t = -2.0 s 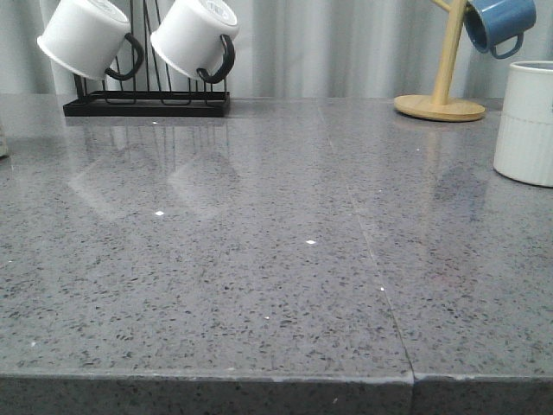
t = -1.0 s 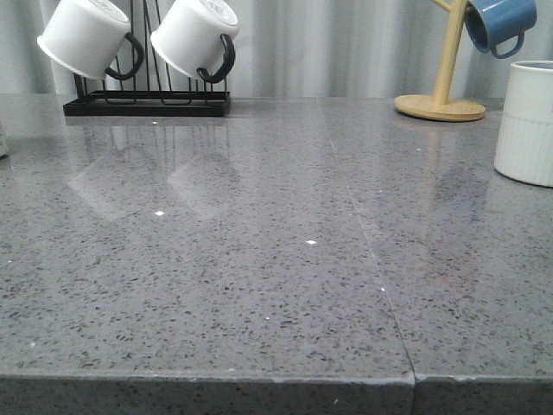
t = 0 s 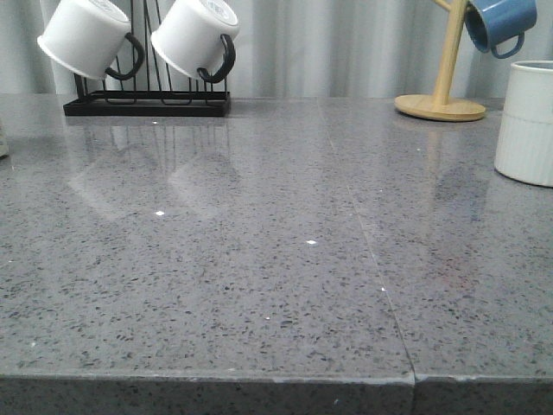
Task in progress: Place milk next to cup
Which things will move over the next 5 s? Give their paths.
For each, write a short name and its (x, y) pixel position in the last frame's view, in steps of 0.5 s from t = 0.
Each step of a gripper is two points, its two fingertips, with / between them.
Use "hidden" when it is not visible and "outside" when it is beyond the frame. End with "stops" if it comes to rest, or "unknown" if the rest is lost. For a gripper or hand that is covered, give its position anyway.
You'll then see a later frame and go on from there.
white HOME mug: (543, 123) (543, 123) (543, 123) (544, 121) (530, 111) (430, 104) (350, 103) (348, 124) stops
robot's right gripper: outside outside outside outside outside (474, 66)/(477, 66) (392, 110)/(395, 110) (382, 113)/(401, 111) (416, 108)/(440, 108) (509, 61)/(509, 61) outside

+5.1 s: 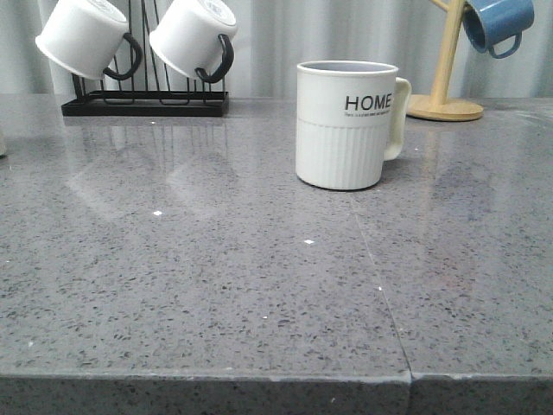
blue and white milk carton: (2, 138) (2, 138) (2, 138) (1, 138) (0, 137) (31, 89) (129, 68) (234, 82) (245, 83) stops
robot's left gripper: outside outside outside outside outside outside outside (217, 20)/(265, 14) (213, 23)/(283, 16) outside outside

